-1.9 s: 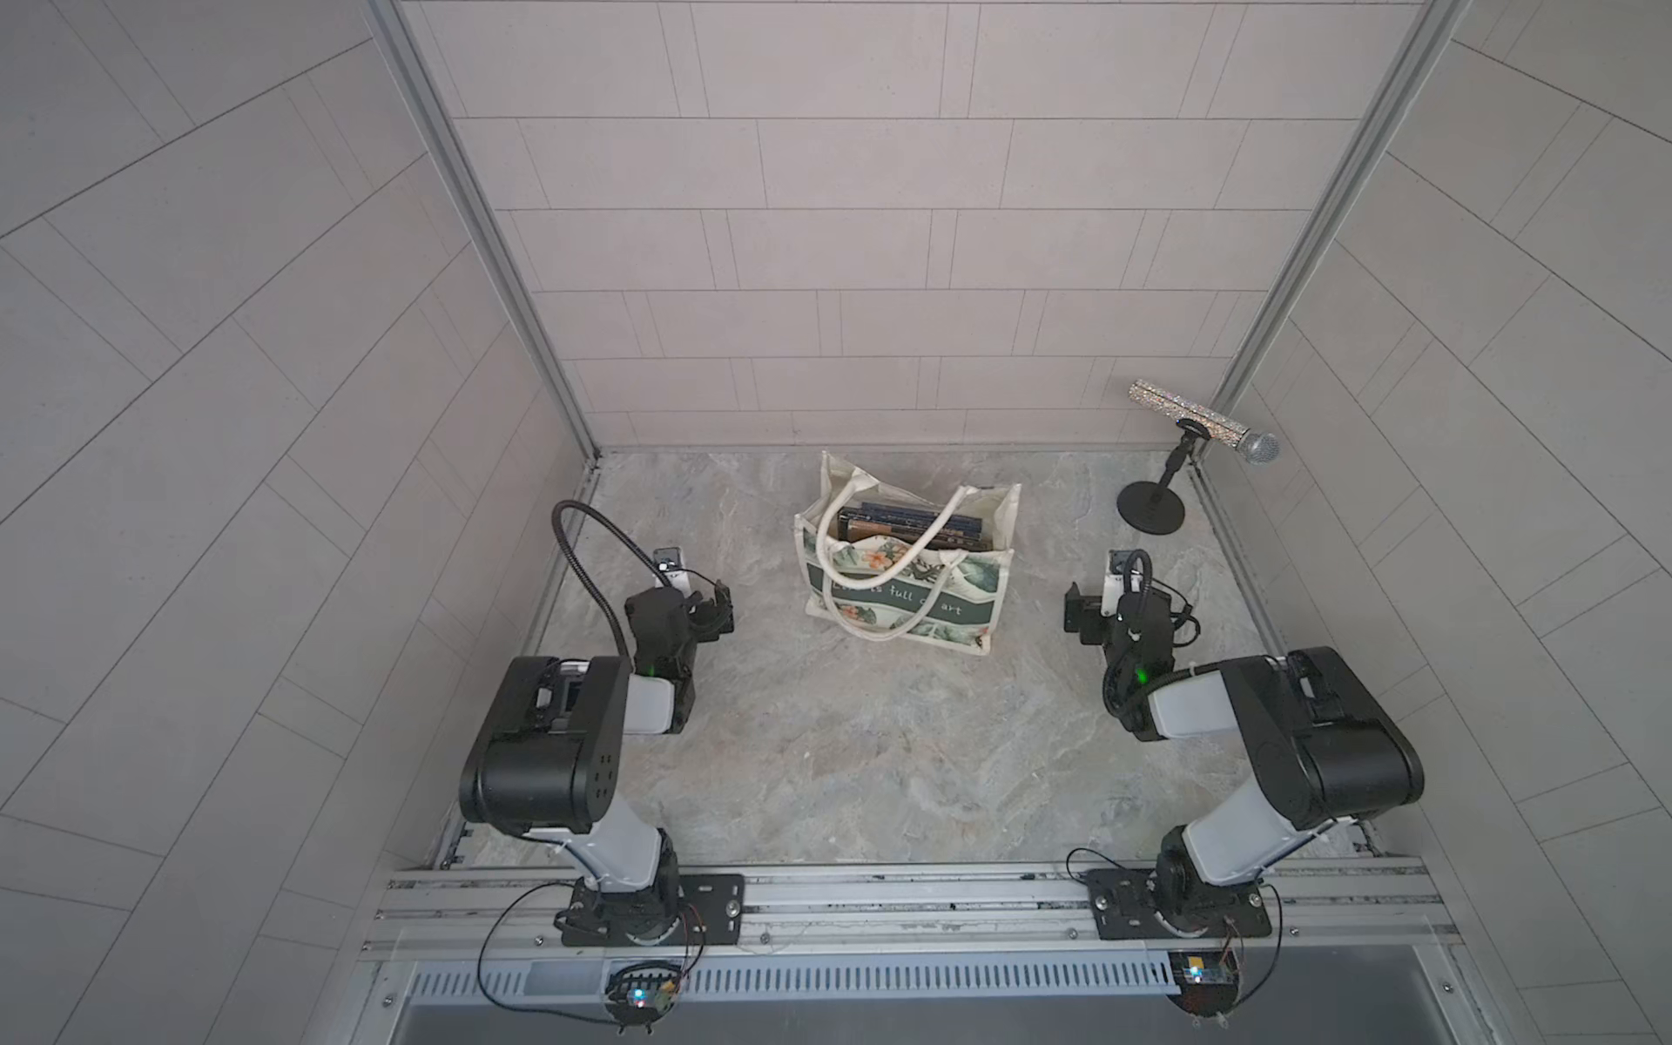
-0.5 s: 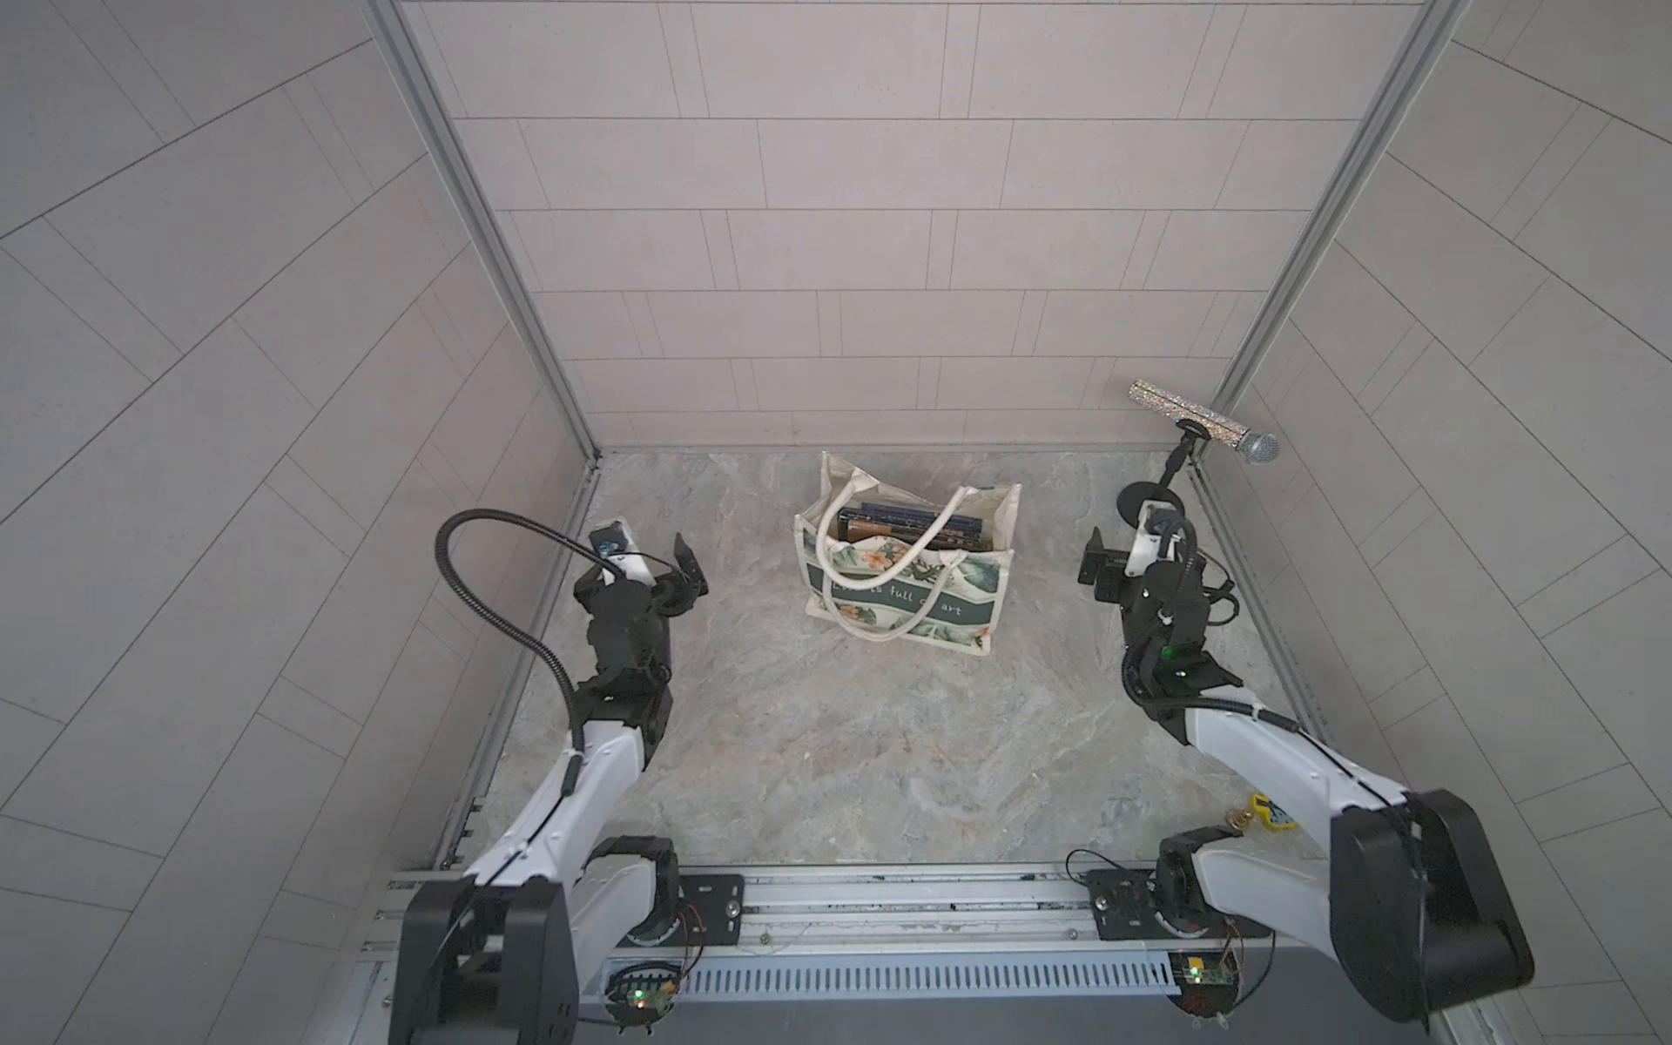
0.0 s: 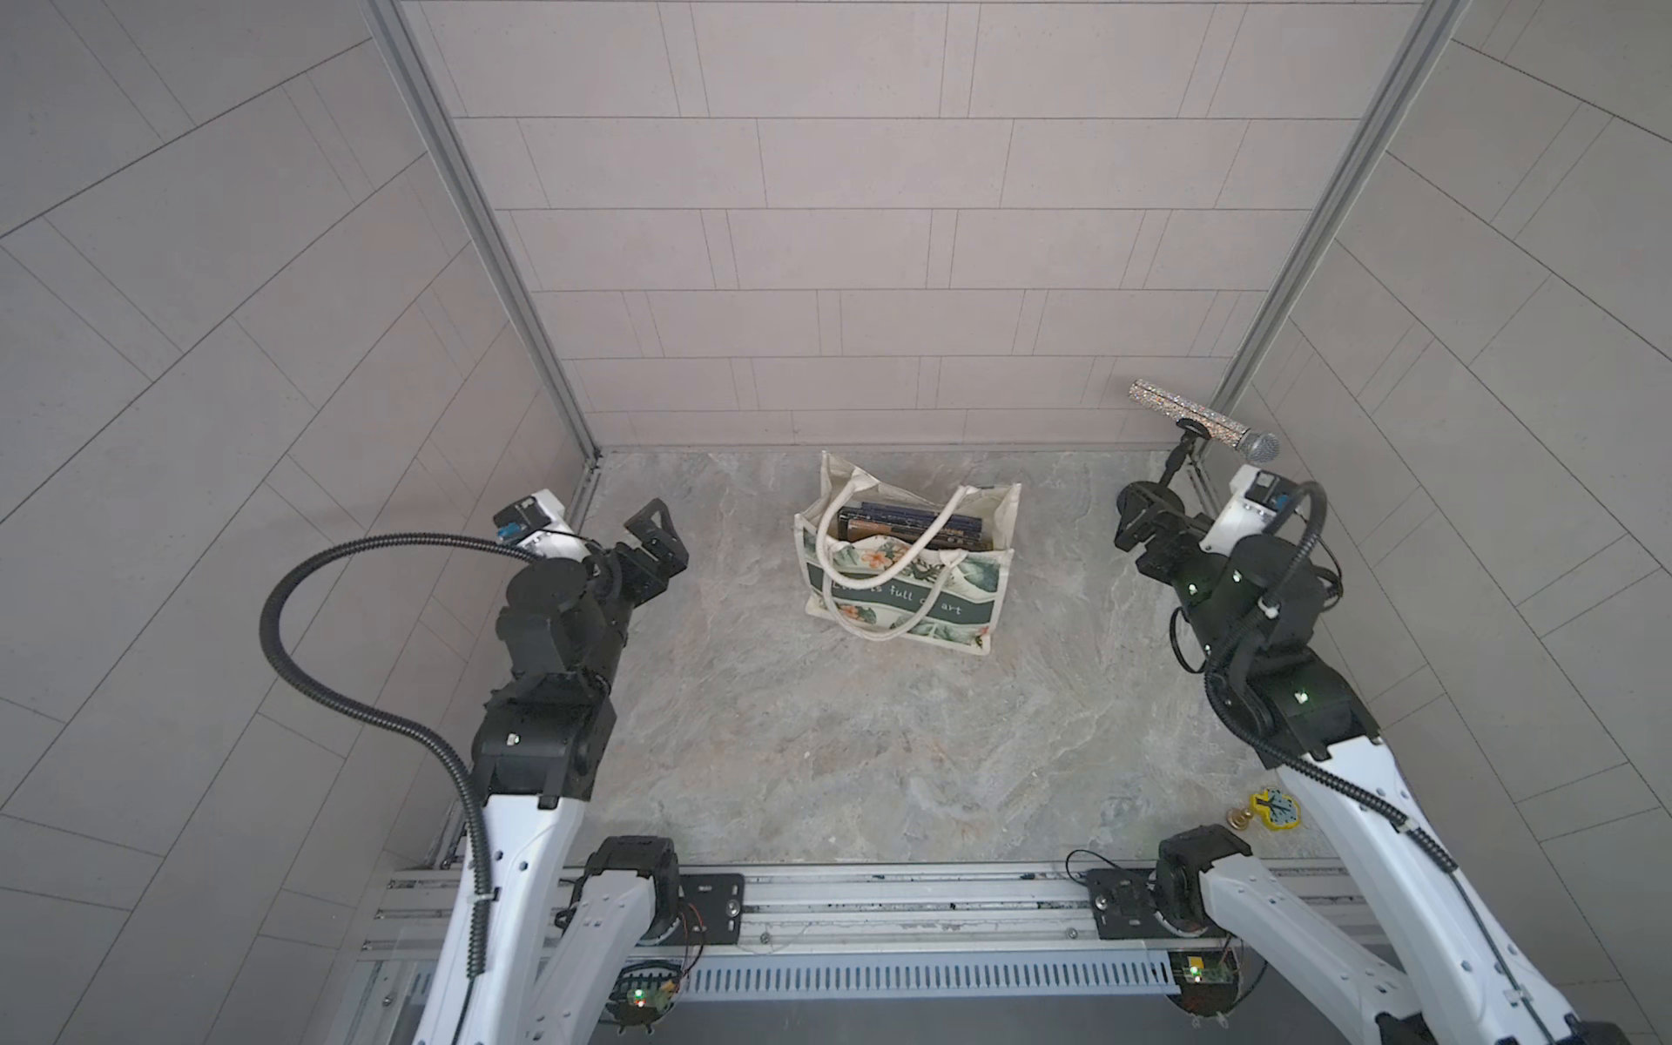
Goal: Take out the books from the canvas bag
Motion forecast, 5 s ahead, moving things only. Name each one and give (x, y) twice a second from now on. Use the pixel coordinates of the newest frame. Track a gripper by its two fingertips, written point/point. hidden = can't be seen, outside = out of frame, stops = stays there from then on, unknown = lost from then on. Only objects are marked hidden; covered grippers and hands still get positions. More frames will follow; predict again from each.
floral canvas tote bag: (907, 556) (907, 556) (907, 556) (905, 558) (903, 559) (901, 559) (901, 559) (898, 565) (898, 591) (905, 623) (896, 609)
stack of blue books: (909, 567) (909, 567) (909, 567) (908, 567) (907, 567) (907, 567) (907, 568) (905, 574) (906, 597) (913, 637) (906, 618)
left gripper: (661, 499)/(643, 515) (768, 504)/(776, 533) (814, 499)/(817, 523) (842, 500)/(840, 519) (845, 504)/(840, 520) (844, 504)/(840, 516) (843, 506)/(840, 516) (830, 531)/(828, 541) (813, 584)/(810, 594) (816, 652)/(818, 665) (830, 664)/(833, 677)
right gripper: (1121, 499)/(1123, 530) (1029, 549)/(1029, 583) (990, 537)/(992, 570) (961, 531)/(963, 562) (957, 536)/(957, 561) (964, 542)/(964, 559) (964, 543)/(965, 559) (960, 545)/(963, 561) (967, 581)/(969, 597) (982, 629)/(982, 644) (962, 591)/(962, 609)

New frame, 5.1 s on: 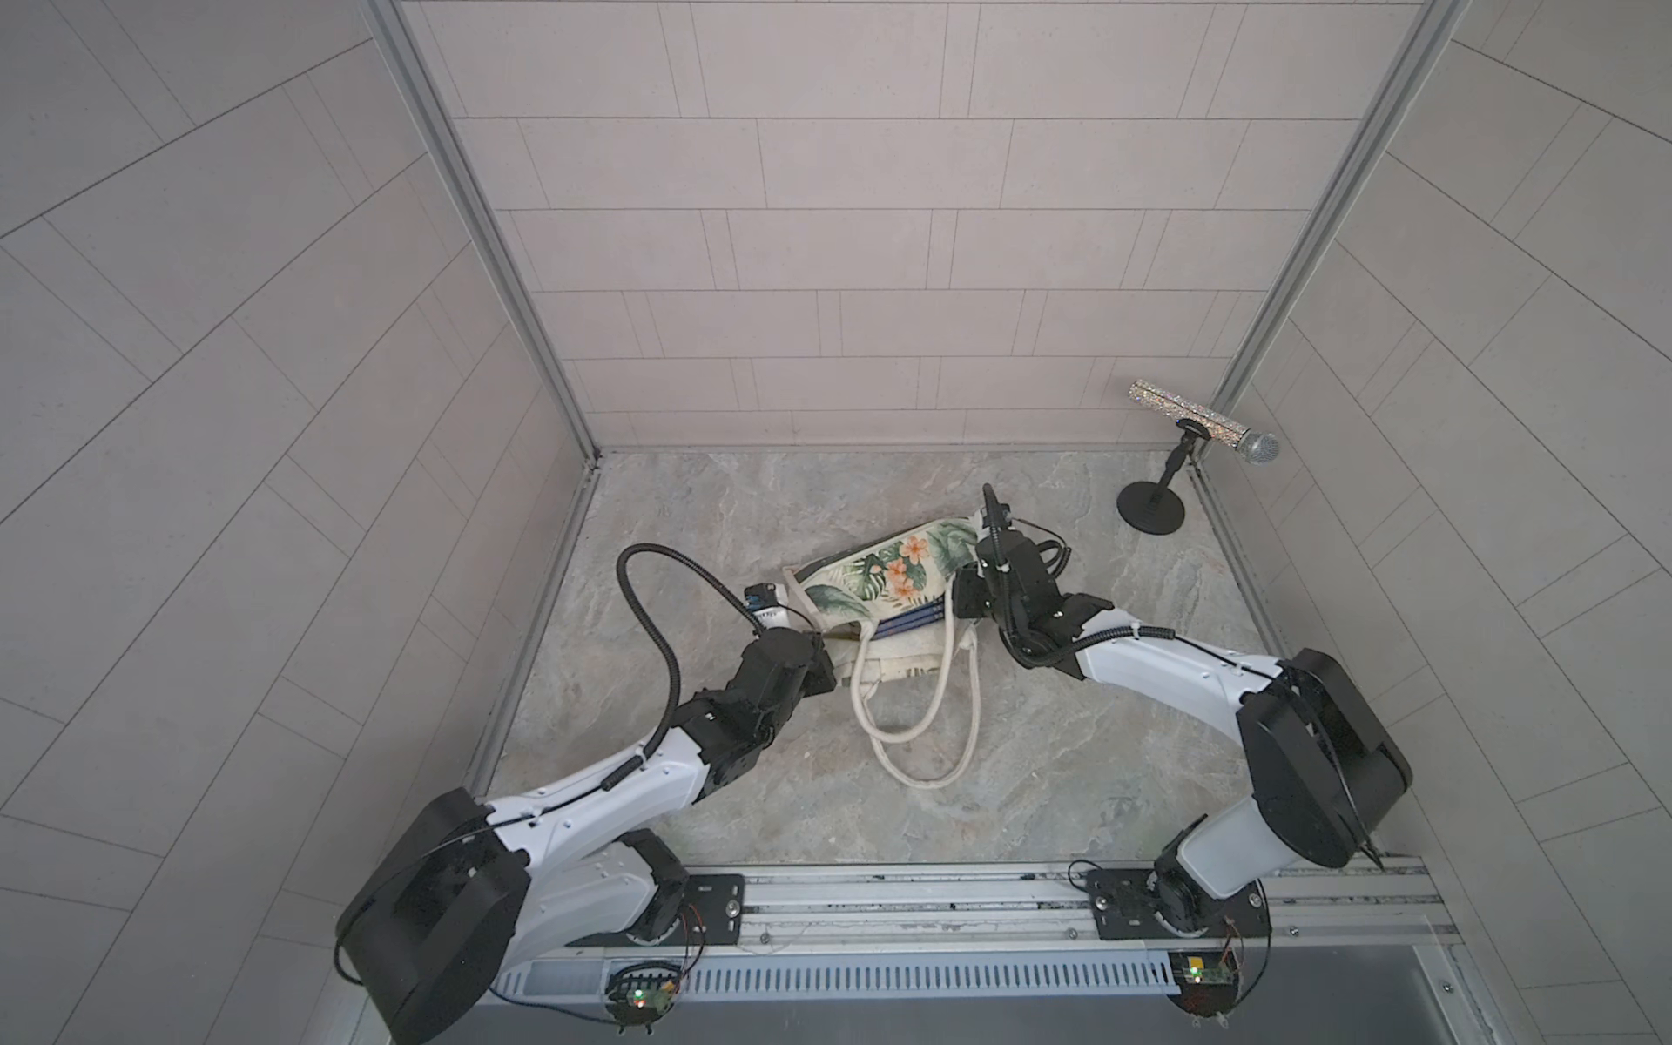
stack of blue books: (904, 611) (910, 618) (923, 633) stops
right gripper: (956, 580)/(956, 598) (981, 600)/(983, 625) (1021, 662)/(1035, 700) (1029, 714)/(1058, 769) (981, 745)/(1016, 798) (953, 761)/(982, 819) (931, 765)/(955, 822) (922, 757)/(942, 816) (916, 741)/(931, 797) (916, 725)/(929, 771) (936, 677)/(945, 687)

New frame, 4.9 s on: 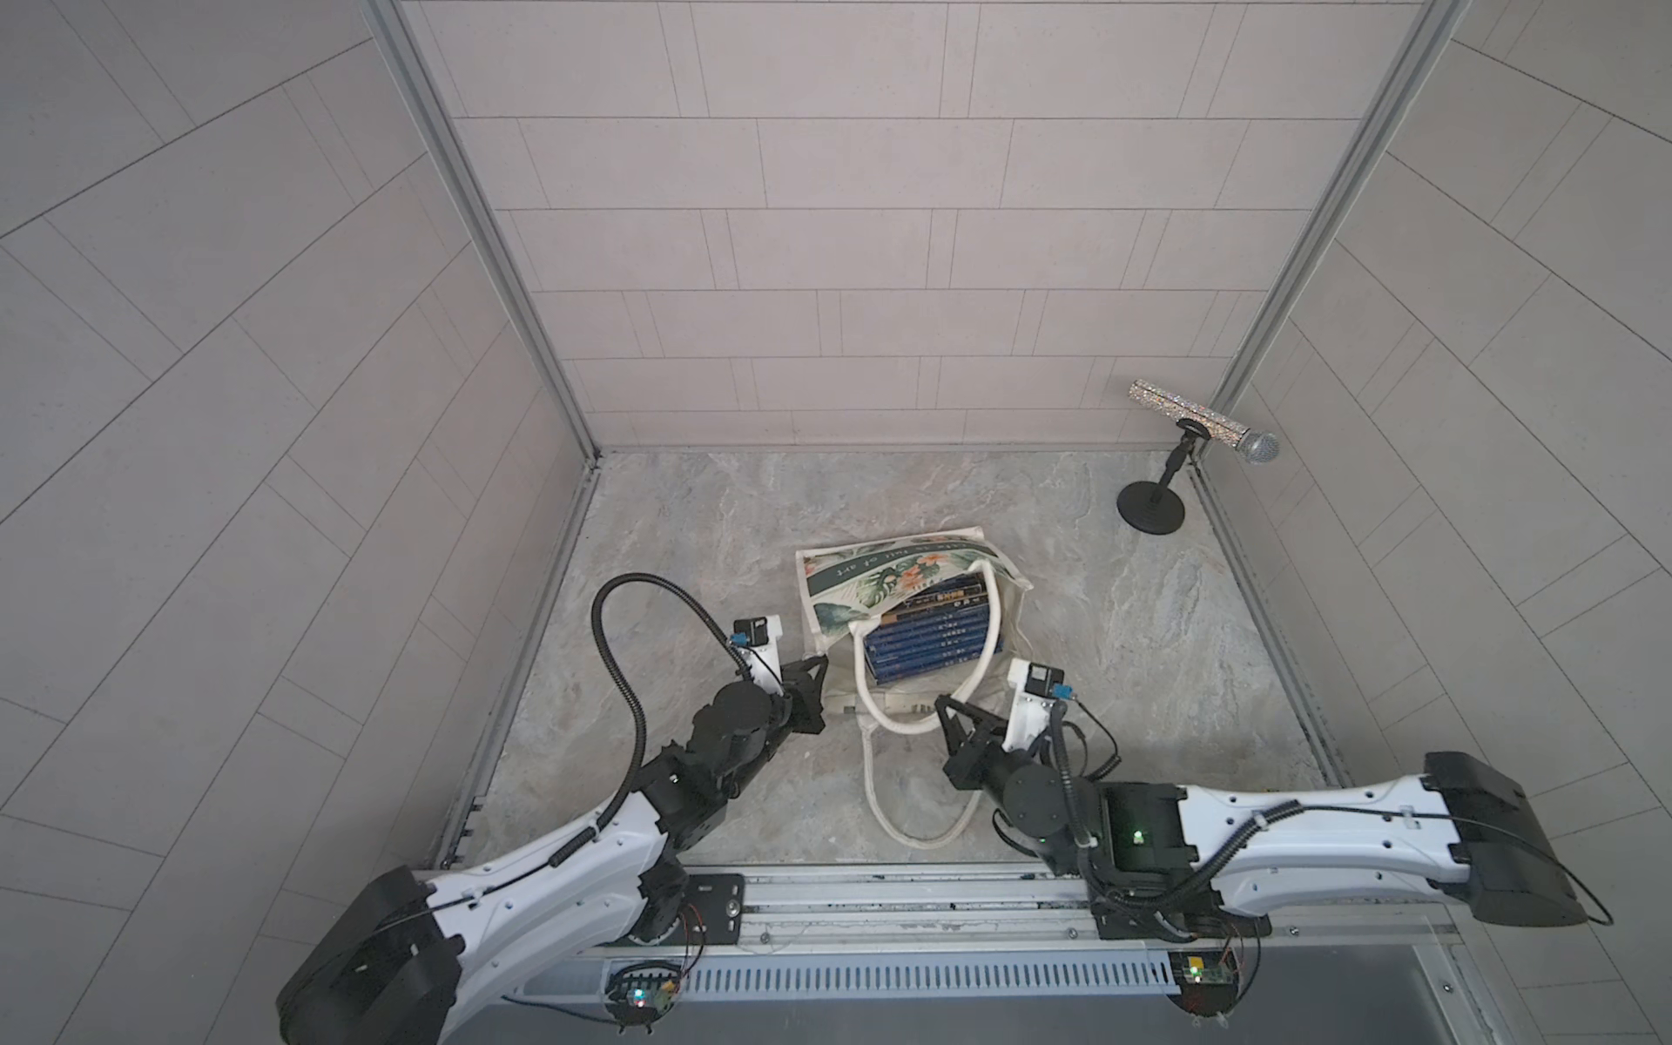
right gripper: (935, 698)/(946, 708) (938, 593)/(943, 603) (923, 526)/(928, 537) (898, 517)/(904, 529) (908, 492)/(913, 528) (922, 636)/(940, 684) (883, 666)/(895, 706) (881, 612)/(890, 646) (888, 581)/(894, 609) (901, 575)/(905, 596) (913, 567)/(915, 584)

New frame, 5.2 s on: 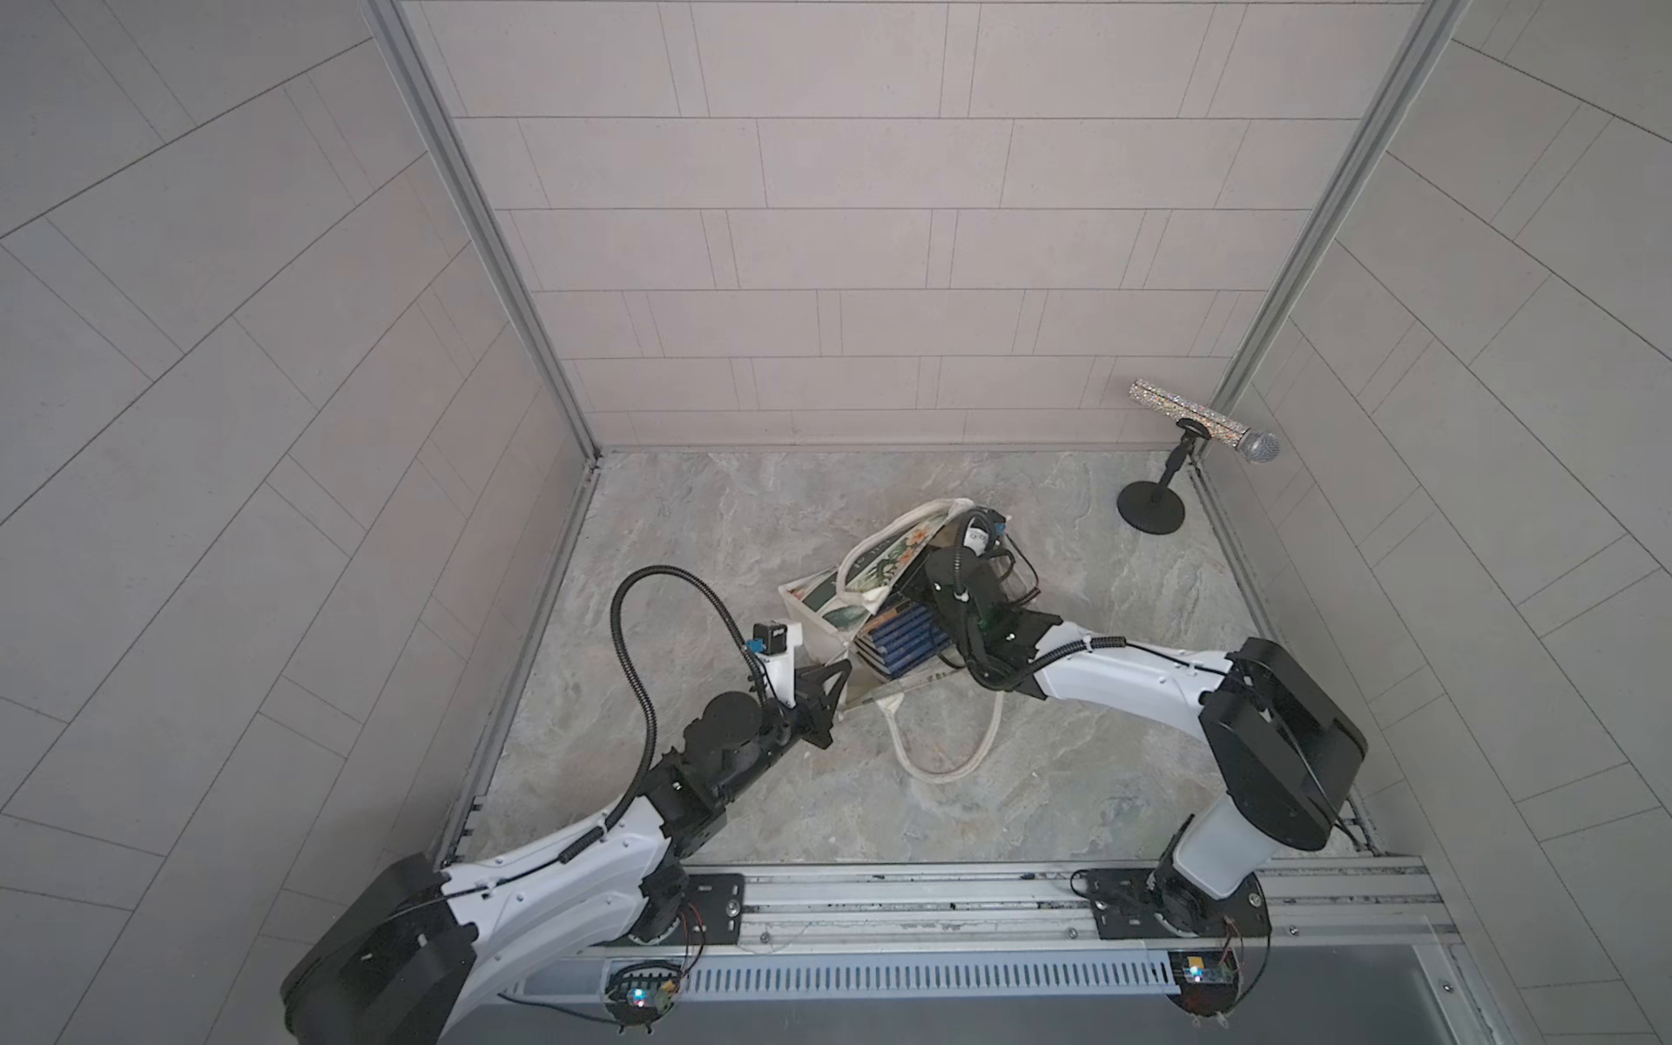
dark purple-blue book: (914, 564) (933, 580) (924, 572) (920, 570) (919, 569) (918, 568) (929, 578) (961, 606) (1040, 578) (1121, 575) (1138, 622)
left gripper: (846, 658)/(852, 664) (849, 664)/(854, 669) (849, 661)/(854, 666) (849, 661)/(854, 666) (849, 661)/(854, 666) (850, 661)/(855, 667) (850, 663)/(856, 668) (844, 658)/(849, 664) (821, 651)/(826, 657) stops
right gripper: (917, 562)/(920, 577) (948, 577)/(951, 601) (924, 587)/(930, 618) (899, 581)/(909, 612) (902, 574)/(907, 601) (906, 573)/(911, 590) (927, 581)/(931, 593) (980, 611)/(985, 622) (1065, 600)/(1070, 610) (1134, 602)/(1135, 612) (1141, 643)/(1136, 653)

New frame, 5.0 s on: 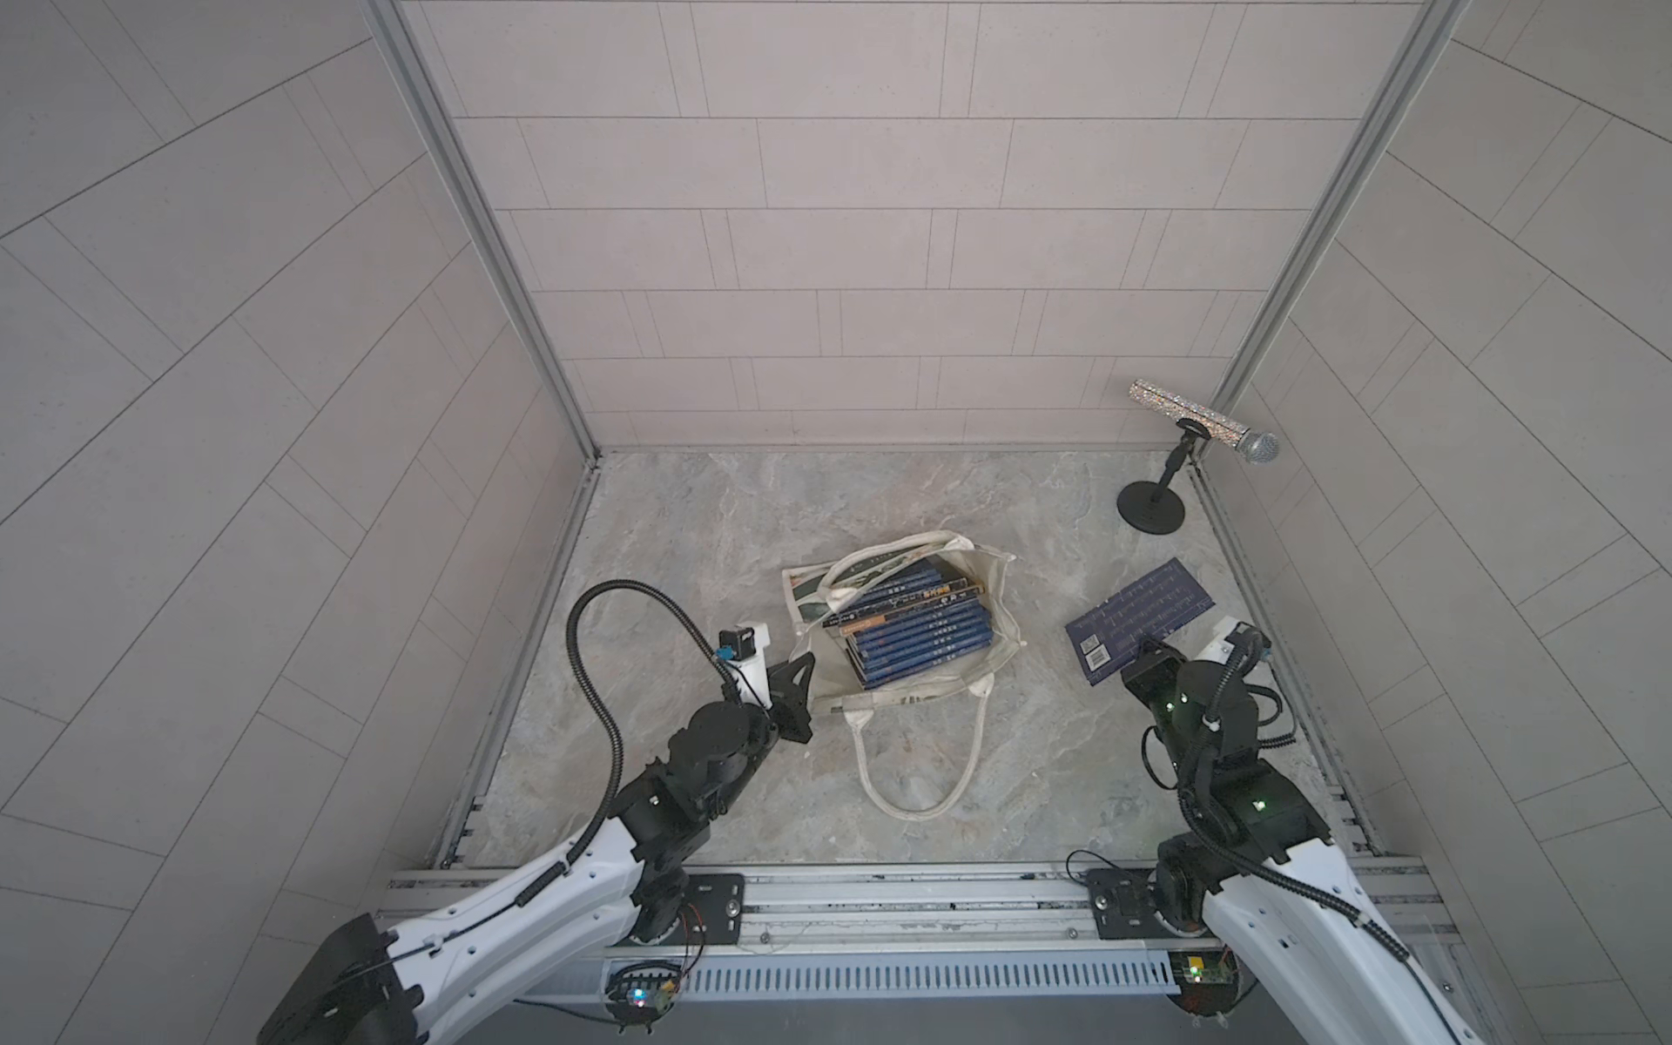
dark purple-blue book: (1139, 619) (1116, 658) (1084, 622) (1080, 604) stops
right gripper: (1142, 640)/(1136, 651) (1129, 679)/(1123, 690) (1097, 643)/(1092, 653) (1100, 609)/(1088, 626) (1102, 594)/(1084, 622) (1015, 649)/(1018, 710) (906, 653)/(904, 709) (882, 617)/(884, 649) (884, 602)/(887, 631) (888, 589)/(891, 615) (888, 584)/(891, 610)

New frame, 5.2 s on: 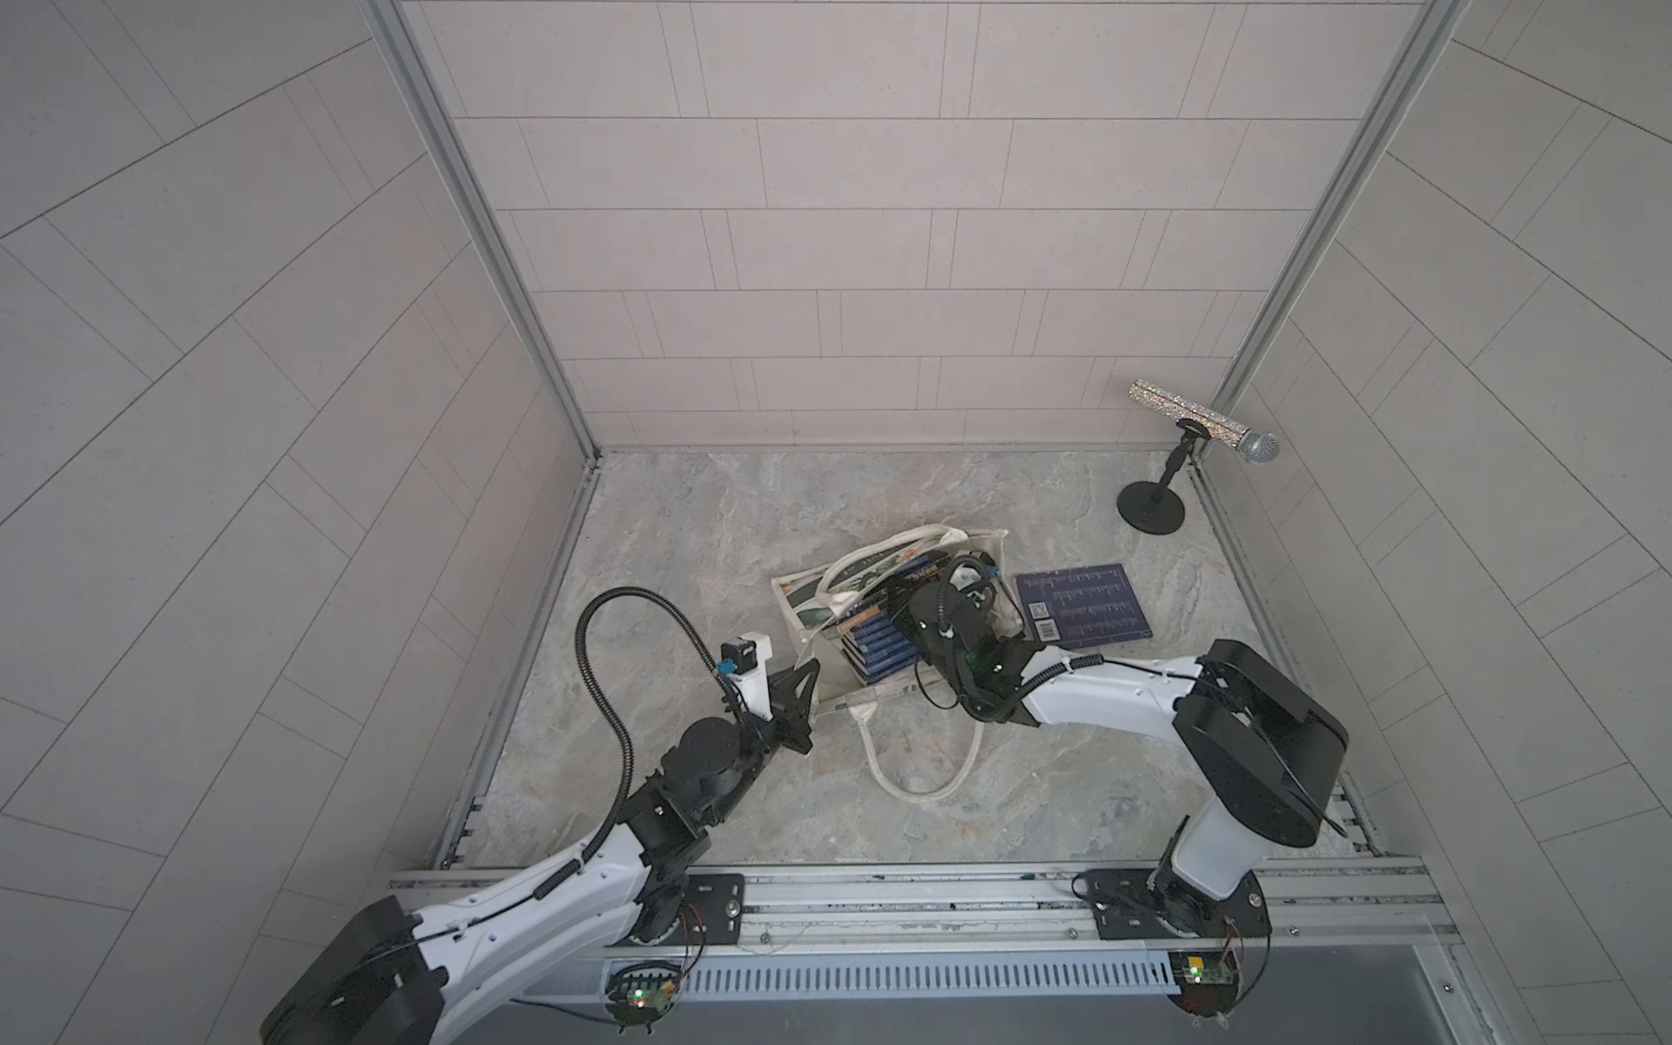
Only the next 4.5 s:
black and orange book: (899, 588) (899, 588) (901, 590) (904, 595) (907, 598) (906, 594) (904, 588) (917, 604) (915, 619) (921, 627)
right gripper: (888, 583)/(891, 609) (889, 583)/(892, 609) (897, 588)/(899, 617) (907, 598)/(909, 631) (913, 605)/(916, 640) (909, 596)/(912, 623) (915, 593)/(917, 610) (936, 617)/(939, 630) (927, 632)/(929, 647) (933, 644)/(936, 657)

